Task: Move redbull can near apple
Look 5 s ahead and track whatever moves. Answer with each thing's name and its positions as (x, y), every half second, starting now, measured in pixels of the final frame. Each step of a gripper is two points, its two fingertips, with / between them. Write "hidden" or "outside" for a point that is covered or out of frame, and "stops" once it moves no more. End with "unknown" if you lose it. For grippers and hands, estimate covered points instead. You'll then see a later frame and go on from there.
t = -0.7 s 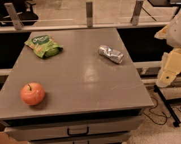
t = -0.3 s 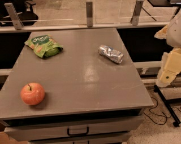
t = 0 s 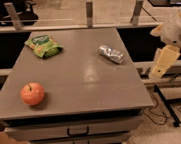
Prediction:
crumpled silver Red Bull can: (111, 54) (111, 54) (111, 54) (111, 54) (111, 51) (111, 46) (111, 42) (105, 45) (100, 47) (88, 52) (78, 58)
robot gripper: (152, 77)/(151, 33) (132, 67)/(137, 32) (118, 64)/(127, 37) (112, 64)/(122, 41) (111, 60)/(118, 42) (111, 53)/(116, 41) (112, 47)/(113, 40) (107, 50)/(108, 42) (102, 53)/(103, 44) (90, 58)/(92, 49) (81, 64)/(83, 54)

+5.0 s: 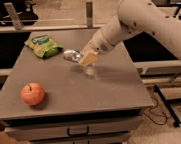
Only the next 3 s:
crumpled silver Red Bull can: (78, 58) (70, 66) (64, 72) (61, 77) (60, 82) stops
robot gripper: (81, 64)/(83, 54) (72, 73)/(73, 63) (66, 79)/(68, 69) (63, 84)/(65, 73) (62, 88)/(63, 76) (66, 93)/(69, 63) (74, 87)/(79, 51)

